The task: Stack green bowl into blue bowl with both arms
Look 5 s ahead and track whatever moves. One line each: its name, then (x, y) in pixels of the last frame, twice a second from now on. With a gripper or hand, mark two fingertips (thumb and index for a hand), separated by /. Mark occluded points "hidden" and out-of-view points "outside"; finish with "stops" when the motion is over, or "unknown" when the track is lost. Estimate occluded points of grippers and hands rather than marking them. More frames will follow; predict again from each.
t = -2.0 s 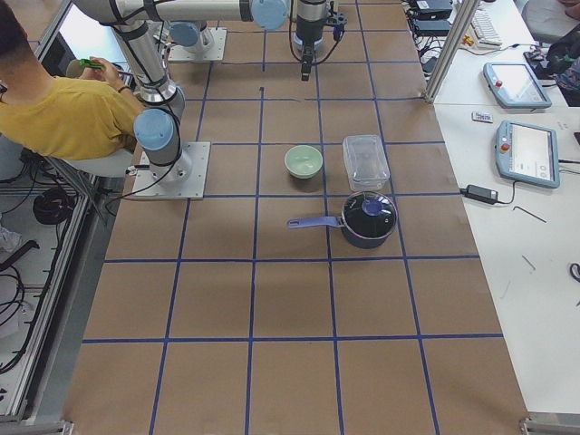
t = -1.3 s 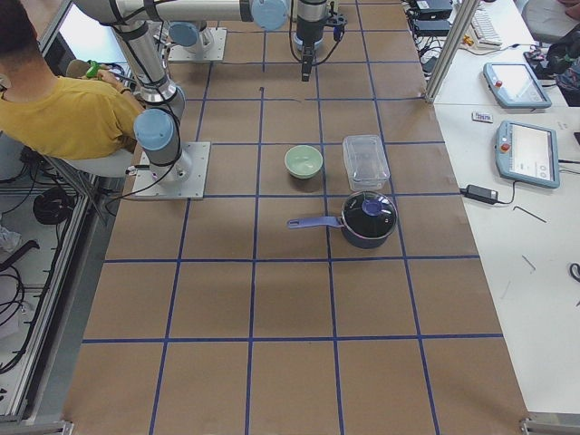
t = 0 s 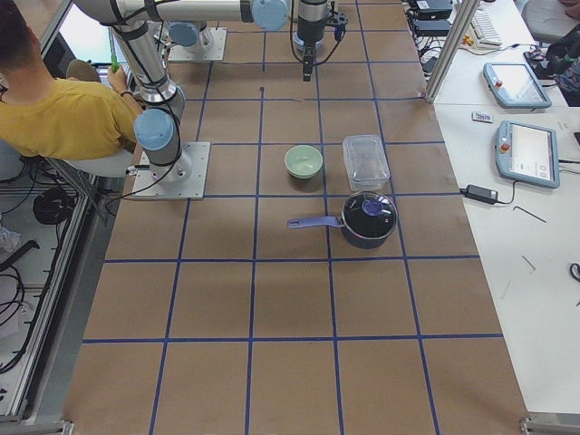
green bowl: (304, 161) (304, 161) (304, 161) (304, 161) (304, 161) (304, 161) (304, 161) (304, 161) (307, 157) (311, 150) (316, 144)
blue bowl: (304, 41) (304, 41) (304, 41) hidden hidden (304, 41) (304, 41) (311, 43) (317, 56) (323, 72) (328, 88)
green-handled rod tool: (113, 53) (94, 38) (78, 27) (76, 27) (66, 30) (49, 37) (47, 48) hidden hidden hidden hidden
hand on the right: (110, 69)/(119, 66) (97, 57)/(104, 53) (88, 49)/(93, 43) (86, 50)/(92, 44) (85, 54)/(91, 48) (84, 62)/(89, 54) (68, 59)/(72, 50) outside outside outside outside
robot's left gripper: outside outside outside outside/(308, 4) (305, 12)/(306, 22) (303, 24)/(303, 33) (301, 33)/(302, 36) (306, 37)/(306, 37) (320, 51)/(320, 51) (322, 68)/(323, 68) (319, 81)/(320, 82)
robot's right gripper: (308, 63)/(307, 81) (308, 63)/(307, 81) (308, 64)/(307, 82) (313, 76)/(312, 93) (314, 108)/(313, 123) (311, 128)/(312, 144) (307, 141)/(307, 156) (305, 145)/(305, 159) (305, 153)/(305, 157) (311, 153)/(311, 153) (317, 137)/(317, 138)

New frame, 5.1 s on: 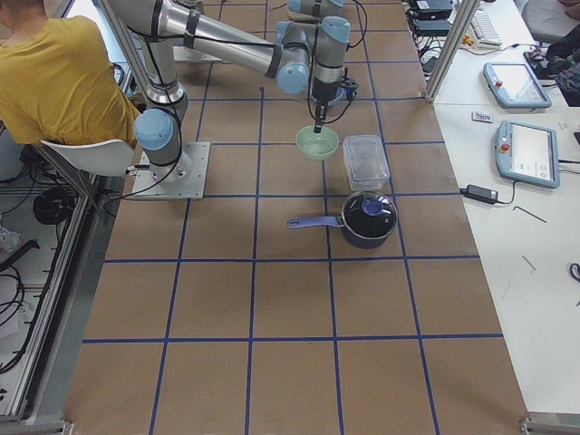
green bowl: (317, 142) (318, 126) (319, 110) (322, 97) (326, 86) (330, 82) (329, 84) stops
robot's left gripper: (319, 82)/(319, 83) (325, 65)/(328, 71) (326, 28)/(328, 37) outside/(318, 8) outside stops
robot's right gripper: (317, 132)/(317, 133) (316, 121)/(316, 121) (324, 103)/(324, 103) (332, 85)/(331, 85) (336, 78)/(336, 79) (341, 75)/(340, 75) (340, 75)/(339, 76) (344, 72)/(334, 77) (349, 63)/(337, 72) (348, 60)/(344, 74) (332, 65)/(331, 80)

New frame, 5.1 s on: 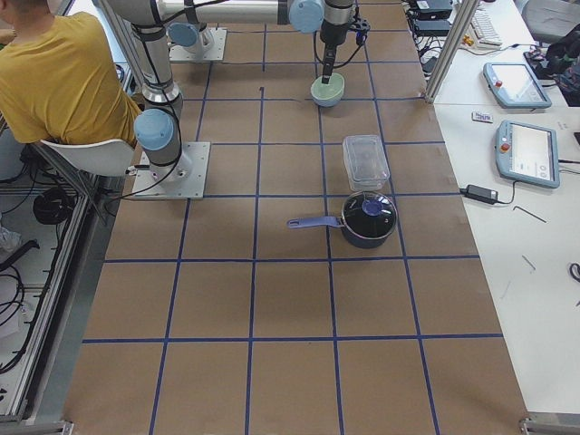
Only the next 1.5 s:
green-handled rod tool: hidden (18, 22) (17, 40) (16, 58)
robot's right gripper: (328, 66)/(326, 83) (316, 71)/(312, 88) (310, 65)/(305, 83) (305, 62)/(301, 80)

